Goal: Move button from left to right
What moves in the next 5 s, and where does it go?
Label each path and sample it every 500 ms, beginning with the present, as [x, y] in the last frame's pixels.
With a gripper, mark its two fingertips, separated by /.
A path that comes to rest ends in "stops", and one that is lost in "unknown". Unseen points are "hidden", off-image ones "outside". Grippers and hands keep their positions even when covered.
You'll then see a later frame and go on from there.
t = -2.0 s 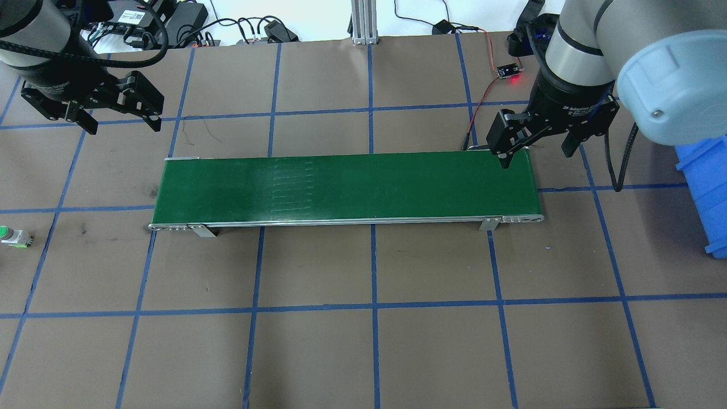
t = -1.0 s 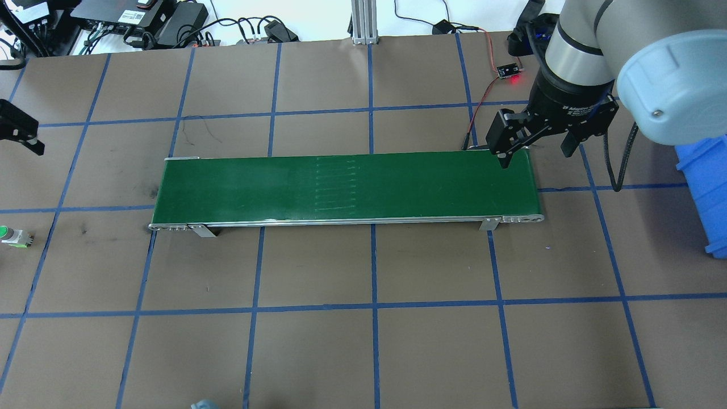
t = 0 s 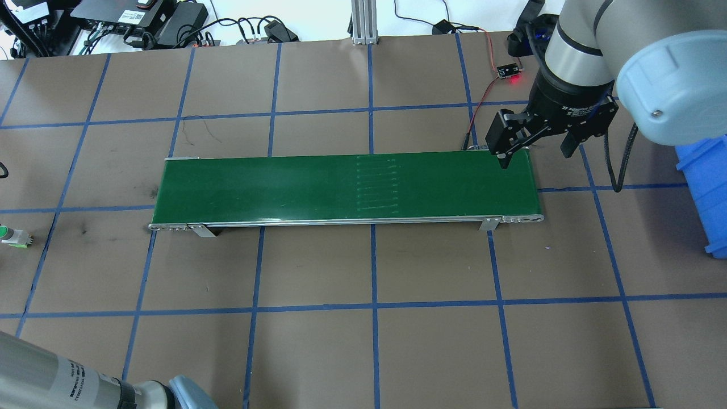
green-capped push button: [15, 237] [15, 237] [15, 237] [15, 237] [15, 237] [16, 233] [30, 193] [93, 155] [149, 148] [172, 157] [180, 164]
robot's left gripper: outside outside/[10, 222] outside/[21, 225] outside/[30, 240] [17, 242]/[17, 242] [15, 241]/[15, 241] [27, 206]/[27, 206] [98, 159]/[98, 159] [154, 152]/[154, 152] [176, 162]/[178, 161] [158, 166]/[197, 165]

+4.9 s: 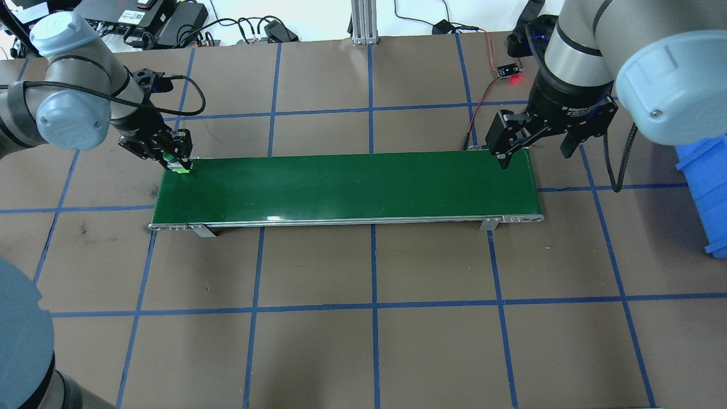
green-capped push button: [176, 162] [197, 168] [219, 167] [241, 166] [264, 165] [286, 165] [308, 164] [331, 163] [353, 162] [375, 161] [398, 161]
robot's left gripper: [159, 164]/[196, 163] [157, 175]/[197, 172] [151, 179]/[196, 171] [139, 161]/[187, 153] [125, 145]/[175, 136] [106, 136]/[158, 127] [94, 136]/[146, 126] stops
robot's right gripper: [503, 163]/[562, 154] [503, 163]/[562, 154] [503, 163]/[562, 154] [504, 163]/[562, 154] [504, 164]/[563, 154] [504, 164]/[563, 154] [503, 164]/[562, 155] [493, 155]/[545, 141] [482, 151]/[520, 129] [458, 150]/[484, 123] [436, 174]/[457, 146]

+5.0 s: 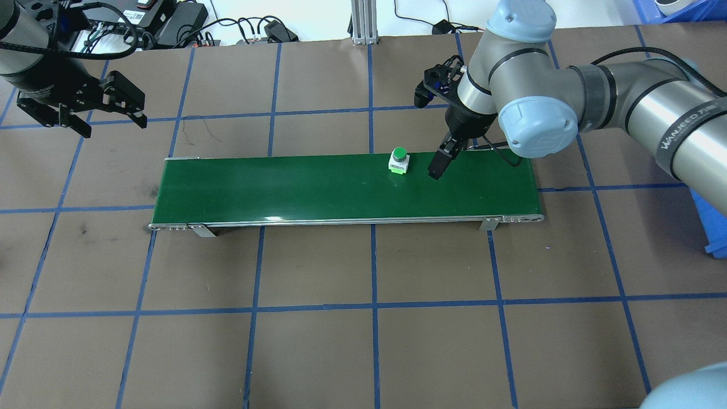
green-capped push button: [399, 161] [421, 161] [442, 161] [462, 151] [516, 123] [623, 103] hidden hidden hidden hidden hidden
robot's left gripper: [91, 133]/[143, 124] [89, 131]/[142, 121] [88, 130]/[141, 120] [86, 129]/[139, 119] [82, 127]/[136, 118] [75, 125]/[131, 115] [74, 126]/[130, 116] [76, 127]/[132, 118] [78, 129]/[134, 115] [77, 132]/[134, 118] [96, 134]/[151, 123]
robot's right gripper: [435, 175]/[455, 146] [426, 179]/[440, 153] [441, 161]/[441, 161] [455, 156]/[455, 156] [501, 128]/[501, 128] [609, 103]/[609, 103] outside outside outside outside outside

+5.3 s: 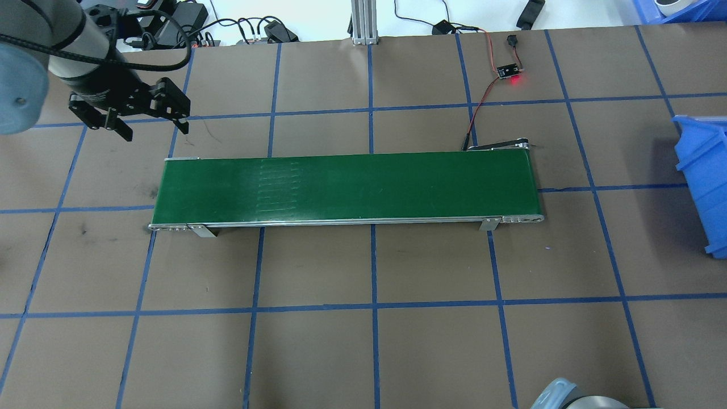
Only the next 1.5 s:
robot's left gripper: [133, 136]/[185, 129] [162, 141]/[214, 137] [160, 132]/[212, 128] [151, 133]/[204, 131]
robot's right gripper: outside [643, 124]/[673, 82] [502, 147]/[552, 120] [458, 159]/[515, 140]

